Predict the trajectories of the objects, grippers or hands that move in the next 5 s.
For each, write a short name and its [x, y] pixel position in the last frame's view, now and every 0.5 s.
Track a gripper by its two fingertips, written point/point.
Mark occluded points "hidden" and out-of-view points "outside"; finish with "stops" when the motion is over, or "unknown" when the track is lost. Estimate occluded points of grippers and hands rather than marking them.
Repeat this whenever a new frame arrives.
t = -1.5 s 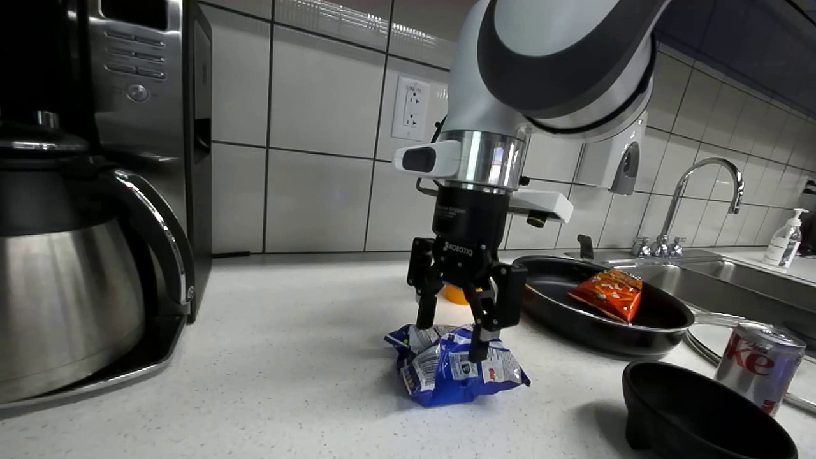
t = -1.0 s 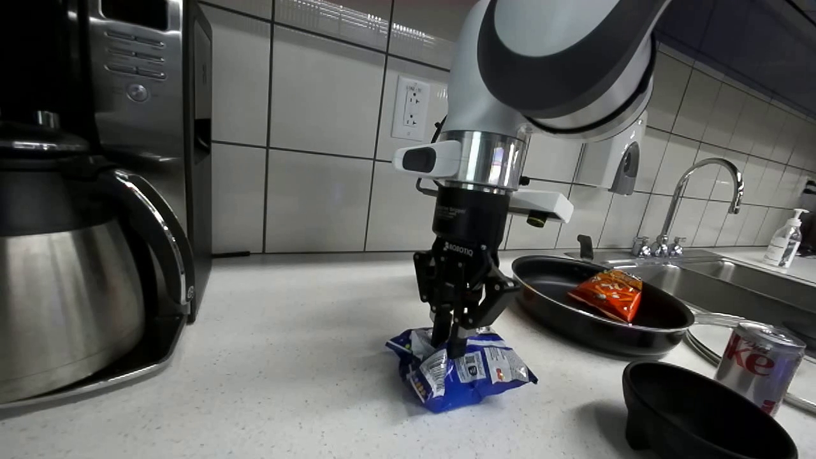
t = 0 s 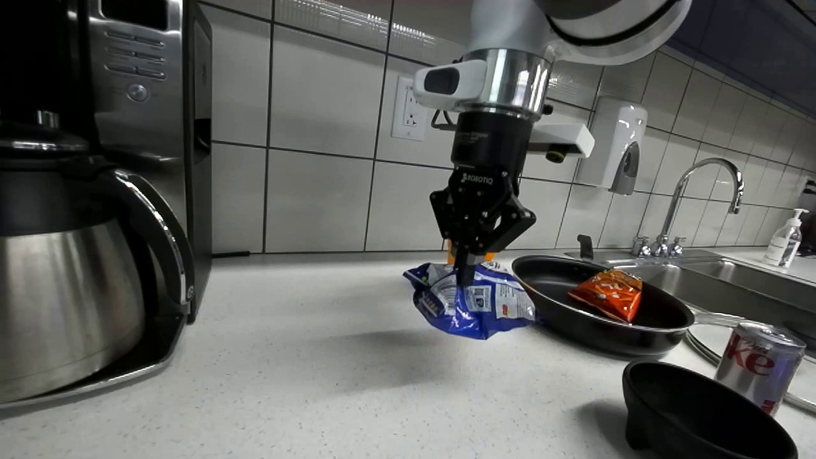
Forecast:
blue snack bag: [471, 300] [510, 279] [549, 258] [584, 266] [609, 273] [592, 276] [571, 277] [560, 280] [564, 286] stops
gripper: [460, 283]/[460, 283] [492, 248]/[493, 248] [537, 242]/[538, 242] [572, 252]/[573, 252] [599, 261]/[599, 261] [583, 266]/[583, 267] [559, 265]/[559, 265] [549, 267]/[550, 267] [542, 256]/[559, 264] [534, 233]/[572, 248] [546, 229]/[587, 244]

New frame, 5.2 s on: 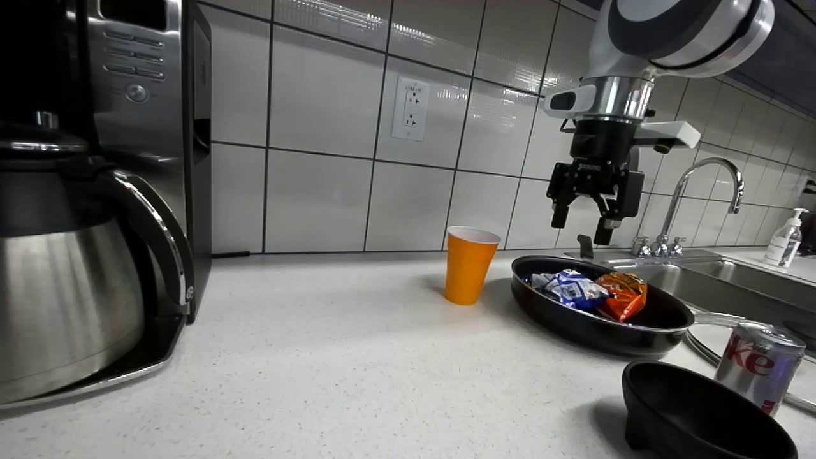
gripper: [557, 228]/[599, 244] [612, 230]/[657, 247] [652, 237]/[702, 256] [652, 237]/[702, 256] [652, 237]/[702, 256] [665, 242]/[710, 260] [738, 249]/[768, 263] [815, 258]/outside outside outside outside

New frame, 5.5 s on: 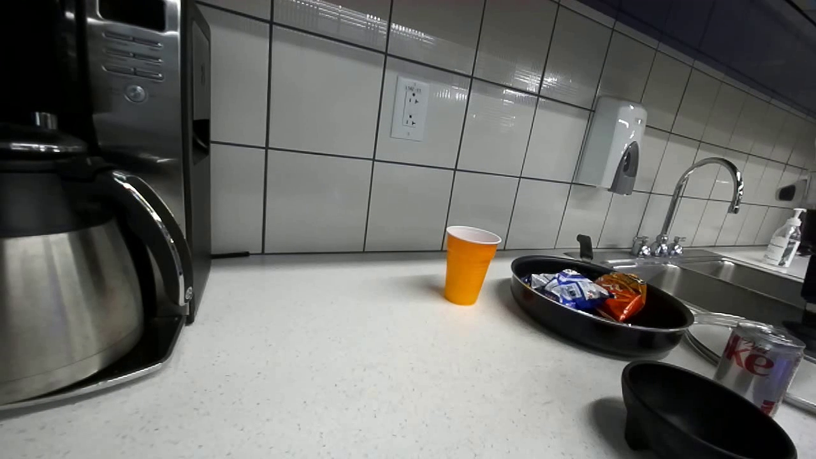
glass lid with black knob: [785, 361] [785, 361] [785, 361] [785, 361] [785, 361] [785, 361] [785, 361] [785, 361] [788, 360] [797, 352] [807, 333]
gripper: outside/[815, 329] outside/[814, 331] outside/[813, 331] outside/[813, 331] outside/[812, 336] outside/[809, 343] [811, 329]/[803, 344] [807, 335]/[801, 346] [807, 335]/[801, 346] outside/[815, 335] outside

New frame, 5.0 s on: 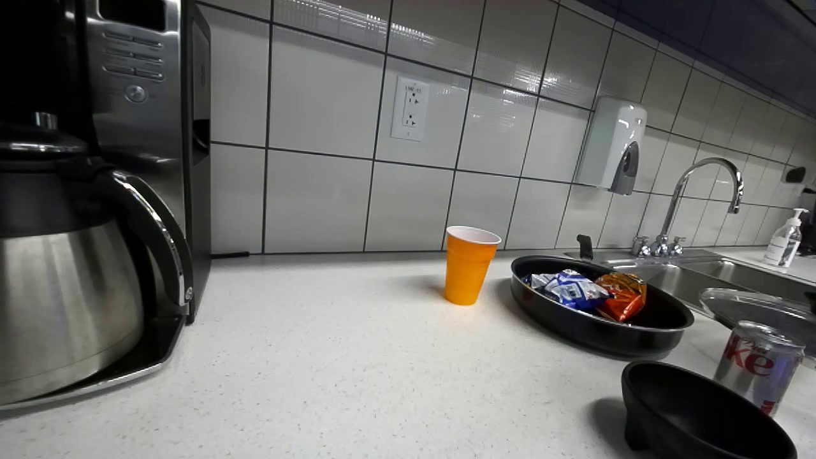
glass lid with black knob: [807, 333] [799, 318] [763, 302] [722, 290] [679, 281] [644, 276] [623, 277] [613, 278] [609, 279] stops
gripper: outside [811, 292]/[811, 302] [766, 275]/[767, 285] [719, 260]/[721, 270] [678, 251]/[679, 261] [643, 246]/[644, 256] [620, 246]/[624, 256] [605, 245]/[610, 256] stops

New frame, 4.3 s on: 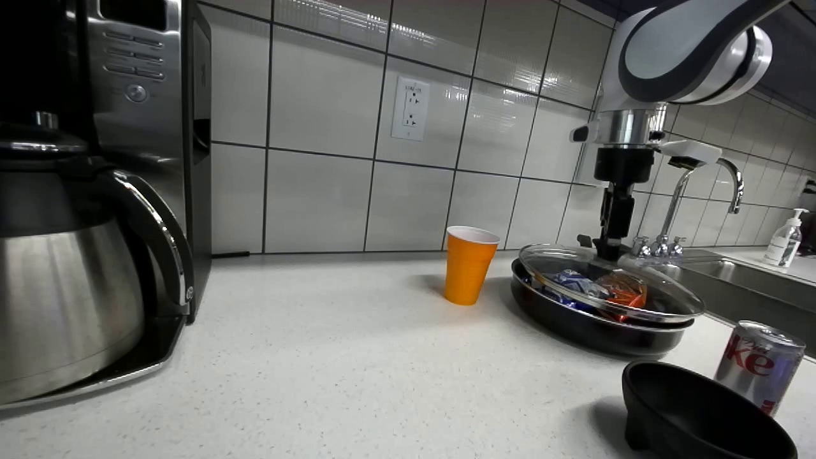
gripper: [604, 249]/[610, 259] [603, 251]/[610, 261] [601, 252]/[609, 262] [599, 253]/[606, 264] [597, 253]/[604, 264] [599, 255]/[606, 266] [598, 244]/[609, 259] [607, 232]/[617, 248] [624, 236]/[632, 248] [650, 242]/[659, 254] [679, 250]/[685, 262]

